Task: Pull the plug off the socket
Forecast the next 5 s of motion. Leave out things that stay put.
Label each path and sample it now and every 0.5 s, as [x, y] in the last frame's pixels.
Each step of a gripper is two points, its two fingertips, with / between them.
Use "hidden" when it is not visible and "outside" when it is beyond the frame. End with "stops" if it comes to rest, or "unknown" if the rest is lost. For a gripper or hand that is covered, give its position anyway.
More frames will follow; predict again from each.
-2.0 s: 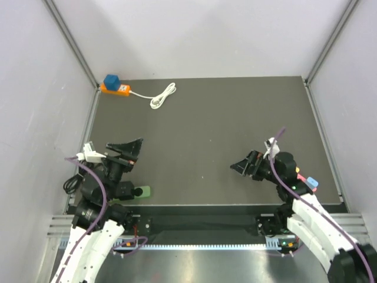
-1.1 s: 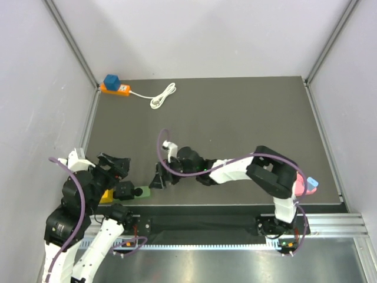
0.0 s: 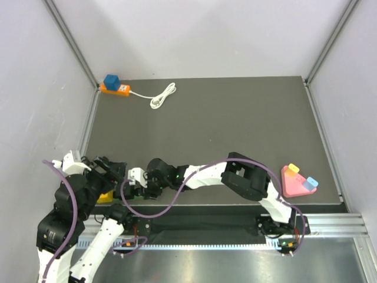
green power strip: [122, 193] [141, 183] [150, 178] stops
black cube plug: [124, 190] [146, 180] [156, 174] [157, 173] [157, 173] [155, 172] stops
yellow cube plug: [105, 195] [126, 180] [135, 174] stops
robot's left gripper: [111, 172]/[125, 162] [126, 168]/[134, 162] [131, 164]/[131, 163] [131, 164]/[131, 164] [132, 168]/[132, 168] [135, 168]/[135, 168] [135, 169]/[135, 169] [129, 171]/[129, 171] stops
robot's right gripper: [145, 196]/[145, 187] [165, 187]/[166, 178] [175, 183]/[178, 172] [170, 170]/[182, 153] [161, 187]/[166, 167] [156, 178]/[161, 160] [156, 172]/[159, 153] [151, 175]/[152, 156] [152, 178]/[152, 160] [151, 175]/[152, 162] [151, 176]/[152, 163]

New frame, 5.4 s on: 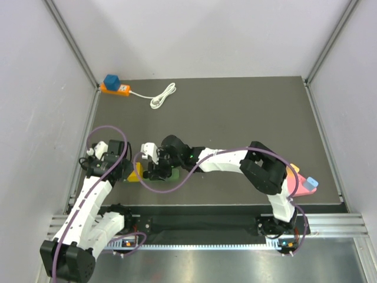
robot's left gripper: [130, 171]/[130, 171] [130, 170]/[130, 170] [132, 169]/[132, 169] [131, 167]/[131, 167] [130, 167]/[130, 167] [135, 165]/[135, 165] [132, 169]/[132, 169] [131, 175]/[144, 164] [140, 168]/[152, 162] [145, 169]/[157, 165] [149, 166]/[162, 163]
robot's right gripper: [152, 177]/[154, 164] [152, 179]/[154, 166] [153, 179]/[155, 166] [151, 176]/[153, 163] [150, 175]/[153, 163] [146, 174]/[150, 164] [151, 176]/[154, 164] [156, 176]/[162, 156] [170, 185]/[174, 166] [173, 182]/[175, 170] [179, 177]/[181, 168]

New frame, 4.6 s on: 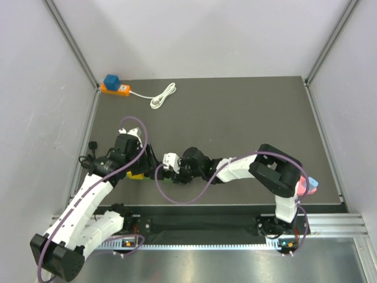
robot's left gripper: [147, 168]/[159, 165] [152, 166]/[166, 162] [158, 163]/[172, 162] [152, 161]/[168, 159] [154, 167]/[170, 166] [156, 167]/[169, 166] [150, 165]/[164, 163] [150, 167]/[164, 164] [149, 170]/[162, 166] [151, 169]/[164, 166] [145, 158]/[164, 153]

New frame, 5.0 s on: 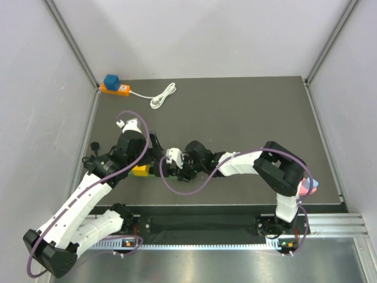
green power strip: [155, 173] [155, 173] [156, 173] [156, 173] [157, 173] [158, 173] [161, 173] [164, 173] [167, 173] stops
black cube plug: [161, 168] [162, 168] [162, 168] [162, 168] [162, 168] [163, 169] [165, 170] [168, 171] stops
yellow cube plug: [140, 167] [140, 167] [140, 167] [141, 167] [142, 167] [143, 167] [145, 167] [148, 166] [151, 165] stops
black power cord: [92, 158] [92, 158] [92, 158] [92, 158] [93, 158] [93, 158] [95, 158] [98, 157] [101, 157] stops
robot's left gripper: [144, 157]/[163, 152] [137, 153]/[140, 151] [137, 161]/[138, 161] [138, 164]/[138, 164] [139, 161]/[139, 161] [141, 160]/[141, 160] [144, 160]/[144, 160] [145, 160]/[145, 160] [149, 160]/[149, 160] [151, 156]/[151, 156] [150, 156]/[150, 156]
robot's right gripper: [179, 178]/[181, 169] [181, 178]/[187, 161] [166, 170]/[172, 150] [158, 179]/[161, 159] [155, 174]/[158, 162] [157, 174]/[161, 162] [158, 177]/[161, 164] [164, 173]/[168, 161] stops

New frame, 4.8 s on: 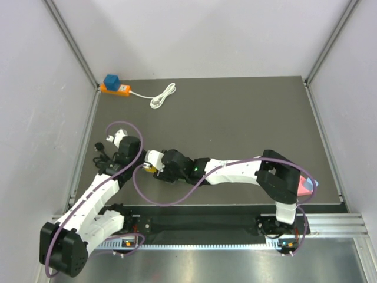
black cube plug: [168, 172] [172, 167] [170, 157] [202, 141] [226, 134] [229, 133] [230, 136] stops
robot's left gripper: [150, 156]/[150, 156] [151, 157]/[151, 157] [151, 157]/[151, 157] [150, 162]/[150, 162] [151, 159]/[151, 159] [146, 157]/[147, 157] [148, 161]/[150, 160] [139, 160]/[139, 160] [134, 162]/[134, 162] [141, 164]/[141, 164] [142, 165]/[142, 165]
robot's right gripper: [165, 172]/[170, 160] [166, 171]/[172, 160] [162, 156]/[169, 144] [202, 128]/[212, 127] [219, 128]/[227, 134] [223, 125]/[231, 132] [230, 115]/[246, 119] [204, 143]/[218, 133] [166, 169]/[175, 152] [151, 172]/[160, 154] [148, 172]/[155, 157]

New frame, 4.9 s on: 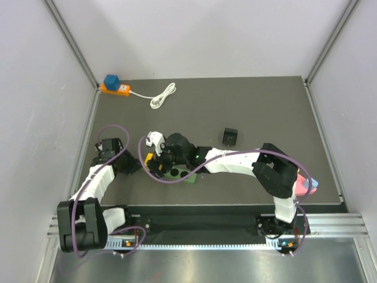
green power strip: [168, 172] [168, 172] [168, 172] [168, 173] [168, 173] [170, 172] [171, 172] [172, 172] [174, 171] [176, 170] [177, 169]
yellow cube plug: [153, 163] [153, 164] [152, 165] [152, 164] [152, 164] [154, 163] [155, 163] [157, 162] [157, 161] [161, 160] [163, 160]
robot's left gripper: [142, 165]/[142, 165] [141, 164]/[141, 164] [141, 164]/[141, 164] [141, 163]/[141, 163] [142, 164]/[142, 164] [144, 162]/[144, 162] [147, 162]/[147, 162] [148, 162]/[148, 162] [148, 160]/[148, 160] [138, 164]/[147, 155] [143, 158]/[160, 152]
robot's right gripper: [149, 174]/[157, 156] [146, 172]/[154, 154] [151, 168]/[157, 157] [151, 166]/[158, 156] [151, 167]/[158, 156] [151, 167]/[158, 156] [156, 164]/[163, 153] [156, 163]/[164, 153] [156, 160]/[164, 150] [161, 163]/[171, 150] [177, 168]/[189, 152]

